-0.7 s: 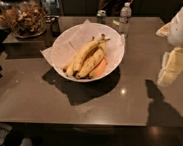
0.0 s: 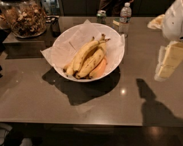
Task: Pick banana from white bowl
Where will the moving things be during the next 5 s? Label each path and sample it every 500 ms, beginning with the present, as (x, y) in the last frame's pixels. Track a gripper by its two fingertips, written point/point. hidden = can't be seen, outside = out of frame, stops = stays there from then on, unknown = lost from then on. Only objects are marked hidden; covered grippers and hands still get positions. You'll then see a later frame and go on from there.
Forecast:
robot gripper with yellow fingers: (148, 26)/(158, 80) (122, 12)/(144, 69) (111, 6)/(138, 65) (108, 4)/(134, 62) (102, 4)/(126, 56) (97, 3)/(118, 50) (90, 6)/(110, 47) (84, 8)/(103, 47) (81, 11)/(99, 49) (80, 18)/(98, 54) (80, 22)/(97, 57)

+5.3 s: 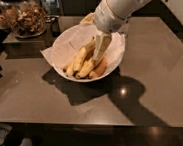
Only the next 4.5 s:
yellow banana: (86, 52) (86, 52) (86, 52) (86, 52) (86, 52) (87, 56) (88, 58) (91, 58) (96, 55) (100, 53)
robot gripper with yellow fingers: (80, 25)/(96, 59) (82, 29)/(96, 63) (84, 34)/(96, 67) (84, 37)/(94, 69) (83, 40)/(93, 69) (84, 48)/(92, 68) (87, 50)/(92, 63) (91, 49)/(95, 58) (98, 44)/(101, 55) (102, 41)/(104, 53)

